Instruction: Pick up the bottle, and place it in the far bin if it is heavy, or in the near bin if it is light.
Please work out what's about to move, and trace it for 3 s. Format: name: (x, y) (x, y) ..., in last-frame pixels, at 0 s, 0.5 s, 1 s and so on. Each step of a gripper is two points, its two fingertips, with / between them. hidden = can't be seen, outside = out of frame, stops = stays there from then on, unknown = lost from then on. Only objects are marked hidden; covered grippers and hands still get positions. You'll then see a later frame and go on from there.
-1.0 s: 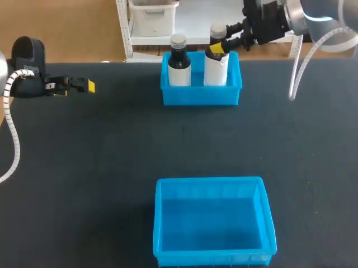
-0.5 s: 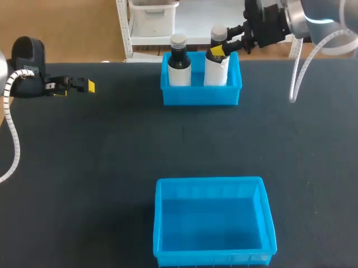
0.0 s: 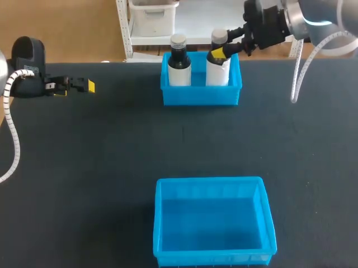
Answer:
robot's right gripper: (213, 54)/(214, 44) (209, 55)/(210, 46) (210, 56)/(211, 47) (211, 58)/(213, 48) (214, 58)/(218, 39) (234, 55)/(238, 35) (250, 57)/(256, 37)

